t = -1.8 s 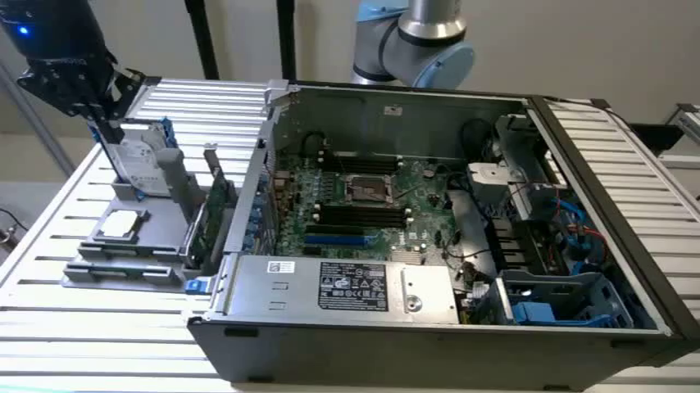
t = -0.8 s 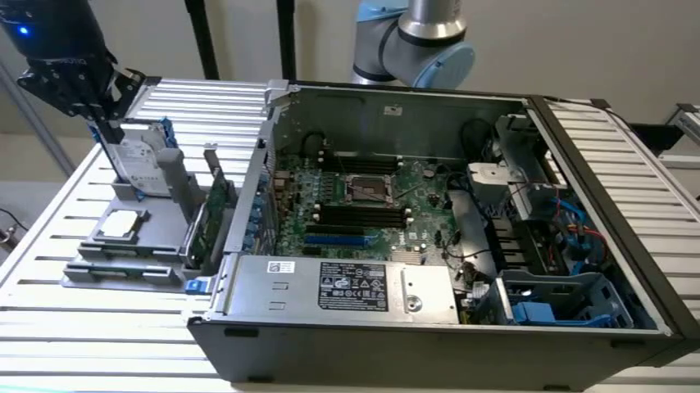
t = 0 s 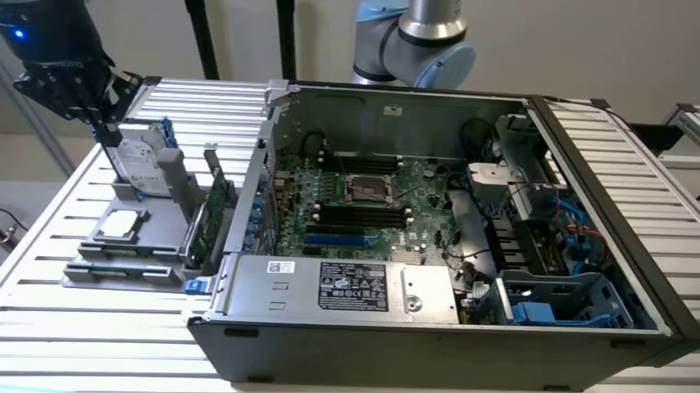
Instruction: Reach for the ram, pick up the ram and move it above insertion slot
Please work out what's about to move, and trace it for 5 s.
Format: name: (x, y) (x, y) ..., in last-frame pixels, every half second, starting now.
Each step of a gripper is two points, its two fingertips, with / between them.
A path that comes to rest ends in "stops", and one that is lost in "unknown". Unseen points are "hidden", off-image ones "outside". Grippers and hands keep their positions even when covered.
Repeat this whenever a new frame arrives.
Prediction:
gripper: (116, 143)/(115, 143) (111, 151)/(111, 151) (105, 161)/(104, 161) (98, 172)/(98, 172) (92, 183)/(91, 183) (90, 186)/(90, 186) stops

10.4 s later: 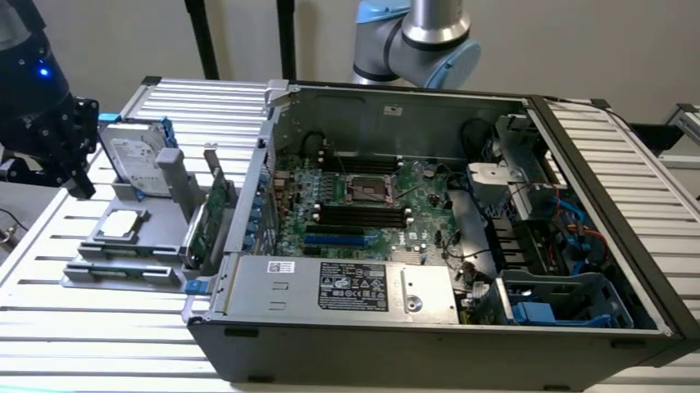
gripper: (87, 196)/(86, 197) (87, 196)/(86, 197) (91, 192)/(83, 201) (92, 195)/(85, 204) (95, 201)/(88, 210) (98, 207)/(91, 216) (102, 210)/(92, 225) (104, 217)/(93, 232) (106, 225)/(95, 239) (107, 231)/(98, 246) (109, 237)/(100, 252)

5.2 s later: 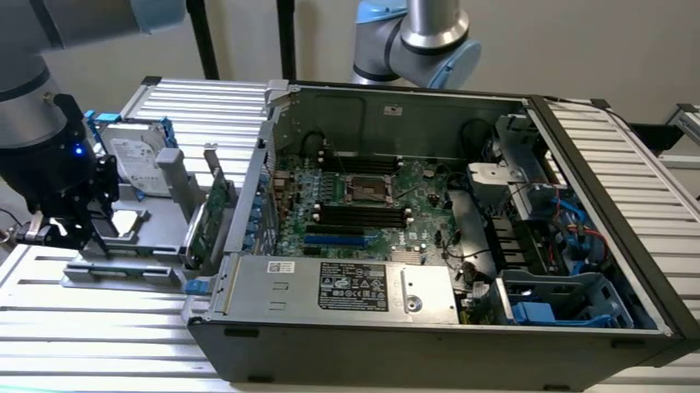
gripper: (110, 239)/(101, 254) (113, 244)/(104, 259) (115, 248)/(107, 263) (118, 252)/(110, 267) (120, 257)/(113, 272) (122, 260)/(116, 275) (124, 263)/(118, 278) (126, 266)/(119, 281) stops

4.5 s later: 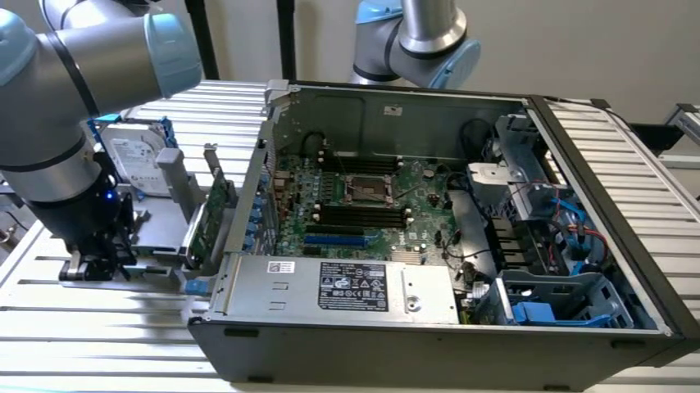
green RAM stick: (121, 273) (121, 273) (121, 273) (121, 272) (121, 272) (121, 272) (121, 272) (121, 271) (119, 269) (115, 265) (110, 259)
gripper: (128, 269)/(122, 284) (128, 268)/(122, 282) (128, 269)/(123, 282) (126, 274)/(125, 276) (126, 274)/(125, 276) (126, 274)/(125, 276) (126, 274)/(125, 276) (125, 274)/(124, 275) (124, 271)/(123, 273) (121, 268)/(120, 270) (116, 261)/(116, 263)

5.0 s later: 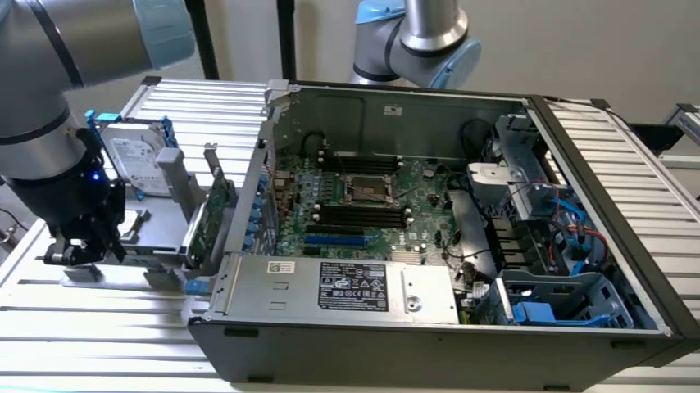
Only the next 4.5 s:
green RAM stick: (110, 259) (105, 248) (104, 238) (109, 225) (115, 213) (120, 201) (130, 186) (141, 171) (154, 163) (175, 160)
gripper: (116, 261)/(116, 263) (110, 251)/(109, 253) (109, 240)/(108, 242) (114, 229)/(113, 231) (123, 216)/(122, 218) (134, 202)/(132, 204) (145, 188)/(144, 190) (157, 171)/(156, 173) (174, 161)/(173, 163) (194, 157)/(194, 159)

